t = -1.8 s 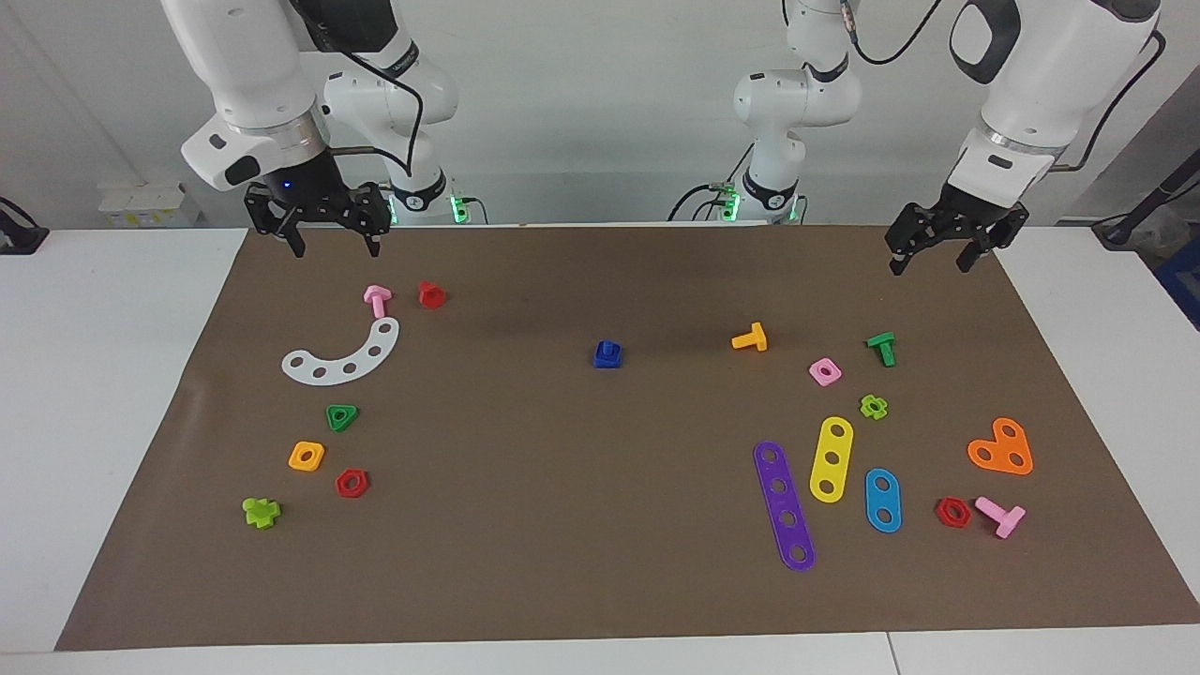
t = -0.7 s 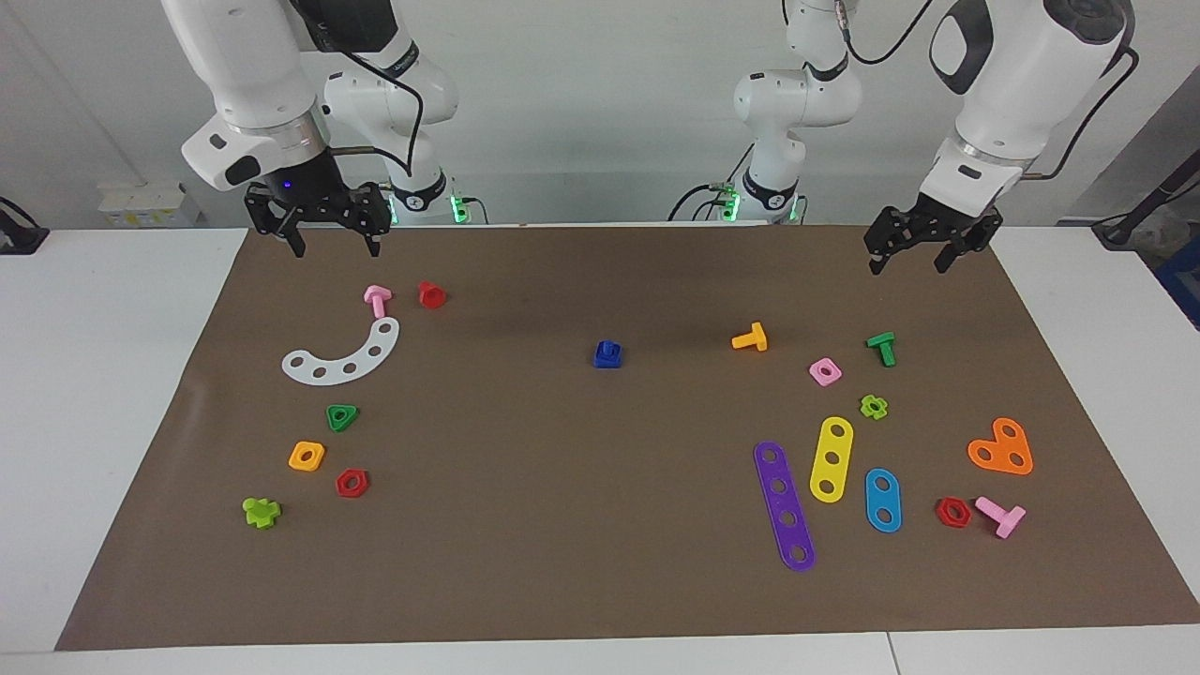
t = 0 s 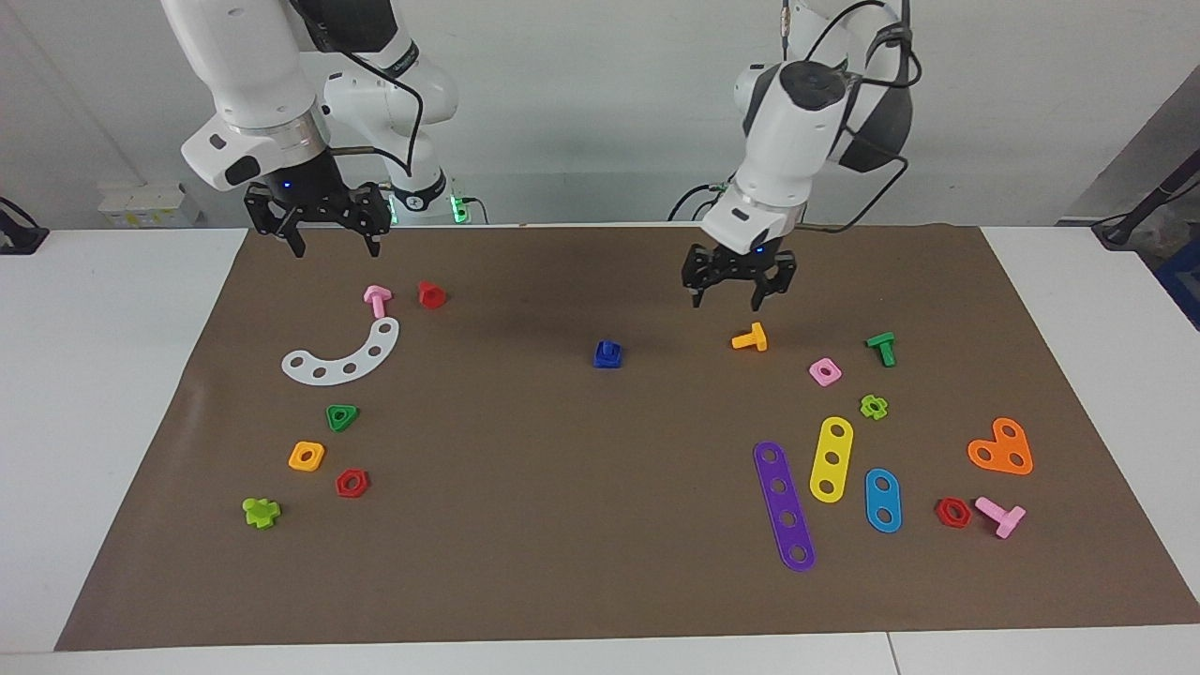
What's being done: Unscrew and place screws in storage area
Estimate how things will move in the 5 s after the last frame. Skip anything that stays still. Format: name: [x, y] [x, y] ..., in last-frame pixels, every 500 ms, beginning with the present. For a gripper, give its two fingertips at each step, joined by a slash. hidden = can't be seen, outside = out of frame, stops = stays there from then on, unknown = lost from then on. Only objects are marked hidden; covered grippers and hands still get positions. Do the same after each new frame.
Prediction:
blue square nut: [607, 352] [607, 352] [607, 352] [607, 352] [607, 352] [607, 351] [607, 348] [607, 345] [658, 365] [757, 395] [778, 398]
robot's left gripper: [699, 304]/[752, 307] [616, 334]/[668, 340] [580, 355]/[625, 363] [587, 356]/[630, 366] [591, 357]/[627, 366] [592, 356]/[623, 364] [595, 357]/[618, 363] [592, 352]/[616, 358] [637, 370]/[662, 374] [745, 402]/[771, 405] [769, 404]/[793, 407]
robot's right gripper: [303, 251]/[372, 251] [303, 251]/[372, 251] [303, 251]/[372, 251] [303, 251]/[372, 251] [302, 251]/[371, 252] [297, 251]/[366, 252] [297, 251]/[366, 252] [305, 255]/[375, 254] [359, 290]/[425, 286] [436, 305]/[495, 302] [540, 330]/[592, 326]

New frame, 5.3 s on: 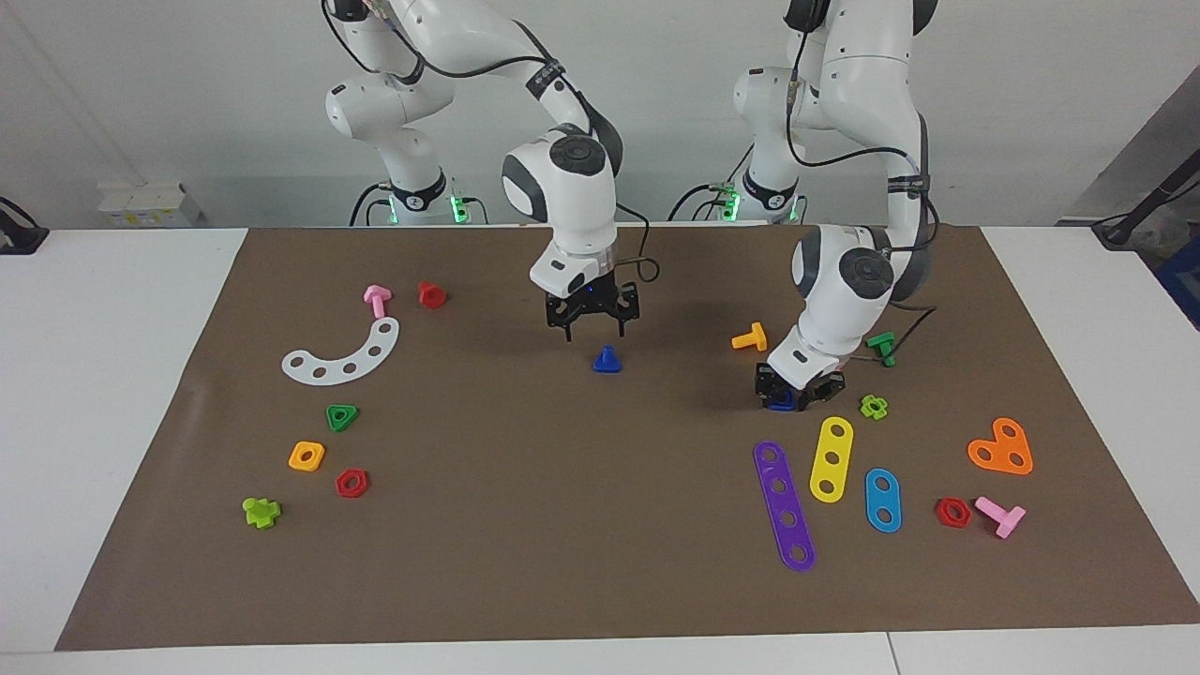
blue triangular-head screw: [607, 362] [607, 362] [606, 362] [598, 367] [554, 389] [478, 416] [428, 430] [405, 437] stops
robot's left gripper: [767, 404]/[800, 407] [766, 396]/[816, 401] [824, 356]/[877, 359] [860, 321]/[913, 323] [888, 277]/[947, 279] [910, 248]/[978, 248] [902, 252]/[968, 254] [900, 260]/[965, 262] [906, 260]/[971, 261] stops
robot's right gripper: [571, 340]/[619, 335] [584, 355]/[623, 350] [592, 358]/[617, 355] [600, 358]/[610, 357] [549, 383]/[560, 383] [445, 418]/[457, 418] [399, 431]/[410, 431] [380, 431]/[420, 432] [349, 367]/[409, 369] [324, 280]/[389, 283] [307, 276]/[375, 278]

